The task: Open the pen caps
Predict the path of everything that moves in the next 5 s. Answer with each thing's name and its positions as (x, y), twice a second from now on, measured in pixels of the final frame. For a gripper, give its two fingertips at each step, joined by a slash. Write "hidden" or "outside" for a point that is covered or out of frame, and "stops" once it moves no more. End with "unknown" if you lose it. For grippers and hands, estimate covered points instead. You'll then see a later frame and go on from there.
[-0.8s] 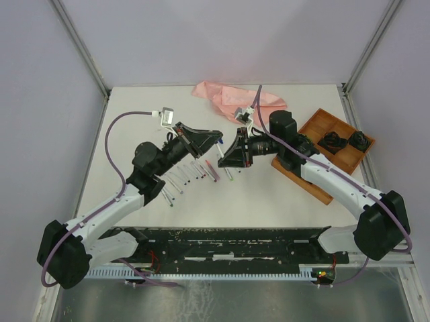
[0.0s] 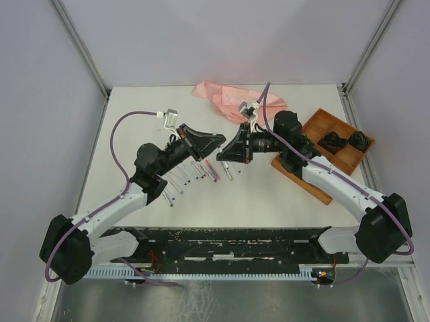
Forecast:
white pen body: (221, 154) (221, 153) (241, 143) (248, 142) (251, 140) (252, 141) (252, 141) (251, 142) (251, 145) (249, 151) (247, 158)
robot's left gripper: (223, 135)/(224, 136) (177, 65)/(178, 65) (213, 110)/(214, 109) (234, 130)/(235, 130) (232, 133)/(233, 133) (228, 135)/(229, 135) (225, 136)/(228, 135) (224, 133)/(229, 131) (205, 125)/(211, 123) (181, 152)/(198, 149) (173, 163)/(188, 161)
robot's right gripper: (217, 156)/(217, 156) (213, 159)/(213, 159) (240, 142)/(240, 142) (245, 142)/(245, 142) (248, 140)/(248, 140) (249, 140)/(249, 140) (249, 140)/(249, 140) (248, 142)/(248, 142) (248, 144)/(248, 144) (247, 151)/(247, 151) (244, 160)/(244, 160)

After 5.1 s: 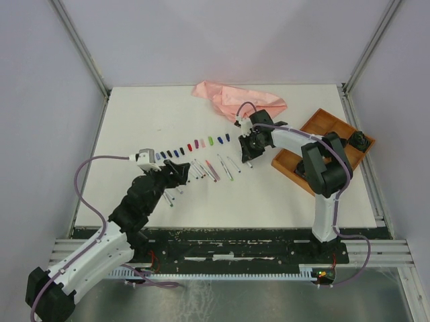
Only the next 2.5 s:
robot's left gripper: (172, 165)/(188, 163) (173, 167)/(188, 164) (171, 146)/(190, 144) (157, 107)/(177, 106) (129, 86)/(152, 90) (136, 93)/(160, 96)
robot's right gripper: (244, 161)/(245, 160) (242, 162)/(247, 159) (251, 138)/(260, 128) (290, 97)/(317, 82) (310, 80)/(343, 66) (308, 87)/(340, 74)

